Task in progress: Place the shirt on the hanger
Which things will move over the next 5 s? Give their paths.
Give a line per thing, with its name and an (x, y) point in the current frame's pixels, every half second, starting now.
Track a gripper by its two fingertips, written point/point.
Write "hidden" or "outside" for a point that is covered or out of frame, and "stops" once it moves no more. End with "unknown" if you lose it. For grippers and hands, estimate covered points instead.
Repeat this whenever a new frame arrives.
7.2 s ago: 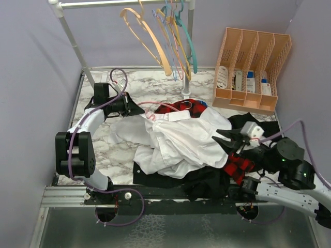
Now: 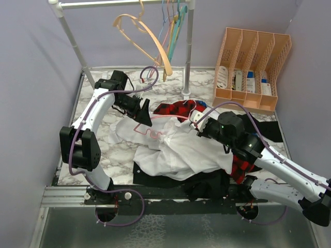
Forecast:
pink hanger: (176, 126) (177, 126) (179, 126) (180, 126) (182, 126) (183, 125) (184, 125) (186, 125) (187, 125) (189, 125) (190, 125)
robot's left gripper: (146, 121)/(152, 125) (149, 122)/(149, 122) (149, 116)/(149, 117) (147, 112)/(147, 113) (149, 115)/(149, 116) (152, 108)/(152, 109) (150, 110)/(150, 110) (149, 109)/(149, 110) (148, 109)/(149, 109) (149, 108)/(150, 109) (150, 111)/(151, 112)
robot's right gripper: (196, 121)/(196, 120) (193, 122)/(193, 121) (193, 119)/(194, 118) (193, 119)/(193, 118) (193, 134)/(193, 132) (184, 140)/(184, 138) (196, 142)/(201, 119) (201, 134)/(205, 122) (193, 129)/(198, 119) (190, 132)/(193, 124) (187, 149)/(190, 128)

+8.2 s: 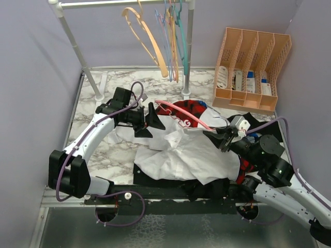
pink hanger: (199, 124) (197, 122) (195, 120) (196, 122) (200, 129) (201, 129) (202, 129) (203, 130) (203, 133) (204, 138) (203, 140)
robot's left gripper: (153, 136)/(165, 128) (158, 139)/(169, 131) (165, 133)/(169, 130) (170, 130)/(170, 130) (161, 115)/(161, 115) (160, 109)/(160, 108) (156, 111)/(156, 111) (143, 96)/(143, 96) (131, 111)/(140, 113) (118, 101)/(134, 103) (110, 103)/(128, 104)
robot's right gripper: (204, 129)/(206, 127) (200, 124)/(202, 122) (200, 125)/(201, 122) (200, 126)/(202, 124) (205, 132)/(207, 130) (206, 133)/(207, 130) (207, 130)/(209, 127) (207, 131)/(208, 128) (208, 133)/(210, 131) (208, 140)/(210, 137) (204, 143)/(205, 141)

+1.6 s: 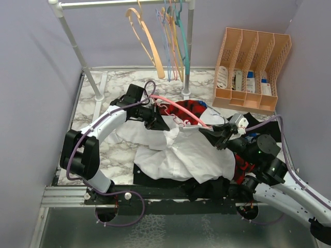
pink hanger: (196, 122) (200, 129) (201, 129) (202, 129) (203, 130) (204, 134) (204, 138) (203, 140) (201, 140) (199, 140) (197, 140)
robot's left gripper: (170, 130)/(170, 129) (161, 114)/(161, 114) (160, 108)/(160, 108) (155, 111)/(155, 111) (143, 95)/(143, 95) (129, 109)/(139, 111) (119, 104)/(135, 106) (110, 102)/(128, 105) (135, 104)/(147, 113) (151, 123)/(154, 140) (140, 118)/(151, 127)
robot's right gripper: (200, 127)/(202, 125) (205, 133)/(207, 130) (206, 132)/(208, 130) (207, 130)/(208, 127) (206, 131)/(208, 129) (209, 134)/(210, 131) (208, 140)/(209, 138) (203, 144)/(205, 141) (199, 146)/(200, 144) (195, 147)/(196, 144) (202, 156)/(202, 153)

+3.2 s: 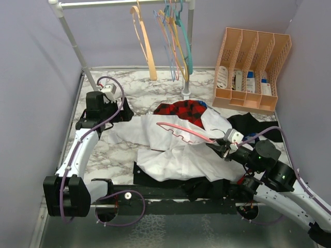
white shirt: (185, 148) (185, 148) (184, 148) (183, 148) (183, 148) (182, 148) (181, 149) (181, 149) stops
pink hanger: (204, 140) (202, 140) (200, 140) (198, 140) (196, 140) (195, 140) (193, 140) (191, 140) (189, 139) (187, 139) (186, 139)
robot's left gripper: (117, 113)/(133, 113) (117, 98)/(135, 102) (147, 115)/(154, 130) (148, 122)/(154, 137) (141, 120)/(152, 126) (159, 139)/(166, 133) (165, 144)/(175, 136) (170, 143)/(174, 140) (176, 143)/(177, 143) (173, 133)/(173, 133) (159, 140)/(159, 140)
robot's right gripper: (206, 142)/(208, 139) (203, 145)/(204, 143) (194, 149)/(195, 146) (200, 149)/(200, 146) (202, 158)/(202, 155) (199, 159)/(198, 157) (200, 160)/(199, 157) (199, 161)/(199, 158) (200, 161)/(199, 158) (200, 158)/(200, 156) (203, 146)/(203, 143)

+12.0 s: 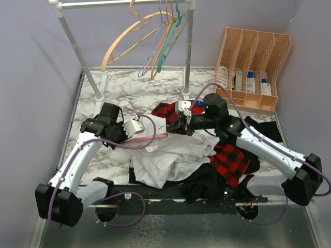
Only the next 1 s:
pink hanger: (160, 138) (163, 137) (167, 135)
robot's left gripper: (120, 143)/(120, 143) (123, 138)/(123, 138) (126, 139)/(126, 139)
robot's right gripper: (168, 128)/(168, 127) (176, 125)/(176, 125) (181, 122)/(181, 122)

